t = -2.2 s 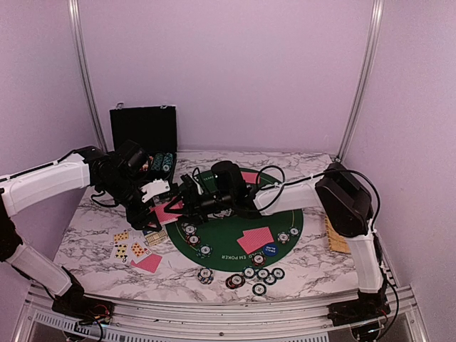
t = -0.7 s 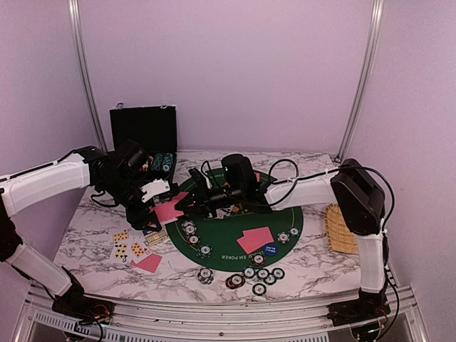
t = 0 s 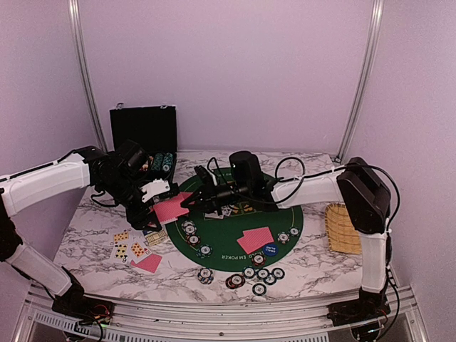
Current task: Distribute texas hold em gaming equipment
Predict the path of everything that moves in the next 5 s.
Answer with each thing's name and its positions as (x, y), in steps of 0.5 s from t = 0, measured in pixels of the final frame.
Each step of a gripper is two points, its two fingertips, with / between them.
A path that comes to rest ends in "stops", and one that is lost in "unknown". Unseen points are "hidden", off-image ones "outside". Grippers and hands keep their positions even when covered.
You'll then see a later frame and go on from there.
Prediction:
red-backed playing card with red pips: (173, 207) (184, 199) (202, 187) hidden hidden hidden hidden (234, 205) stops
robot's right gripper: (183, 205)/(183, 205) (191, 201)/(191, 201) (216, 182)/(216, 182) (236, 172)/(236, 172) (234, 190)/(234, 190) (230, 202)/(230, 202) (228, 213)/(231, 207) (217, 202)/(238, 183) (209, 175)/(230, 177) (182, 201)/(199, 210) (175, 199)/(189, 210)

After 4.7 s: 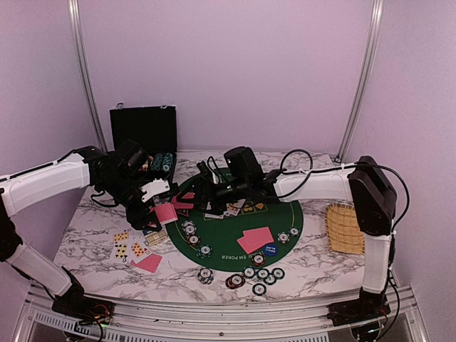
red-backed playing card: (165, 212) (165, 211) (165, 209) (165, 209) (166, 209) (166, 209) (168, 208) (171, 207) (175, 206) (185, 205) (201, 201)
robot's right gripper: (178, 200)/(194, 209) (174, 199)/(188, 211) (170, 201)/(183, 213) (164, 211)/(176, 225) (156, 206)/(167, 221) (159, 211)/(168, 224) (167, 208)/(174, 219) (173, 207)/(176, 212) (178, 205)/(178, 206) (186, 205)/(186, 205) (204, 200)/(204, 200)

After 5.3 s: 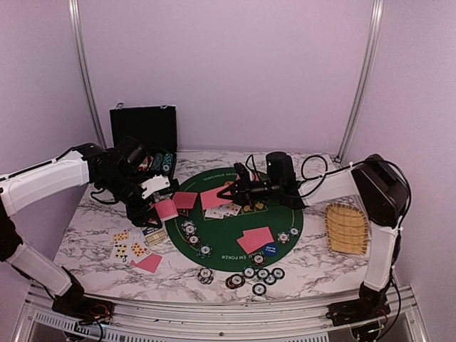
red-backed playing card: (217, 197) (237, 193) (239, 197) (240, 201) (242, 205) (243, 206) (244, 207) (244, 207) (244, 207) (244, 207) hidden
robot's right gripper: (219, 195)/(219, 195) (238, 191)/(238, 191) (241, 199)/(241, 199) (242, 200)/(244, 201) (244, 204)/(246, 205) (243, 200)/(252, 205) (243, 193)/(260, 199) (193, 195)/(211, 205) (177, 206)/(190, 217) (168, 206)/(179, 218) (160, 210)/(171, 223)

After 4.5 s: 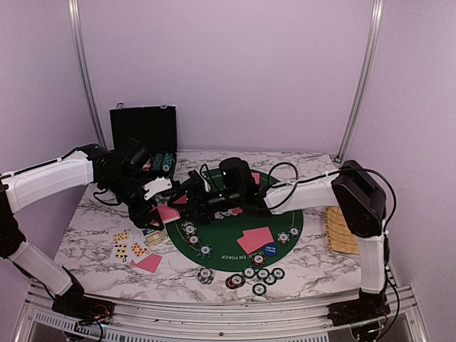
red-backed playing card: (167, 212) (167, 212) (167, 212) (167, 211) (171, 211) (177, 210) (183, 209) (195, 206) (225, 197) (244, 197) (246, 205)
deck of red-backed cards: (167, 213) (167, 213) (167, 213) (167, 213) (167, 213) (167, 213) (167, 213) (167, 213) (166, 213) (159, 213) (146, 218)
robot's left gripper: (158, 213)/(163, 228) (158, 212)/(163, 227) (158, 212)/(163, 227) (158, 212)/(163, 227) (158, 212)/(163, 227) (158, 213)/(162, 228) (158, 212)/(162, 228) (158, 212)/(162, 228) (158, 212)/(162, 228) (150, 213)/(156, 227) (135, 215)/(142, 229)
robot's right gripper: (168, 206)/(180, 218) (161, 210)/(171, 223) (155, 212)/(164, 224) (160, 212)/(169, 224) (169, 209)/(176, 219) (175, 208)/(178, 213) (183, 207)/(184, 210) (196, 205)/(197, 205) (232, 192)/(232, 192) (245, 199)/(245, 199) (248, 201)/(253, 203)

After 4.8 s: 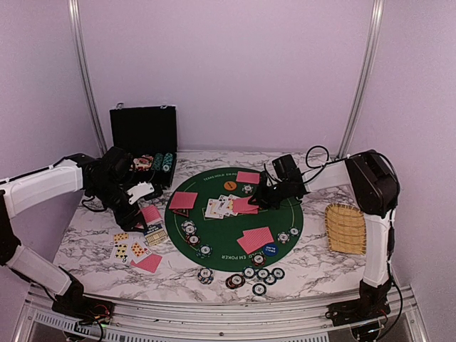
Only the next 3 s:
deck of red-backed cards: (149, 216) (141, 222) (133, 229) (127, 235) (125, 240) stops
robot's left gripper: (140, 216)/(146, 230) (129, 223)/(135, 236) (119, 229)/(127, 242) (119, 234)/(126, 247) (119, 225)/(130, 245) (119, 192)/(137, 206) (111, 189)/(131, 194)
robot's right gripper: (249, 202)/(250, 203) (247, 197)/(258, 201) (251, 187)/(273, 194) (260, 182)/(281, 190) (274, 184)/(298, 191) (321, 186)/(348, 188) (341, 188)/(366, 193)

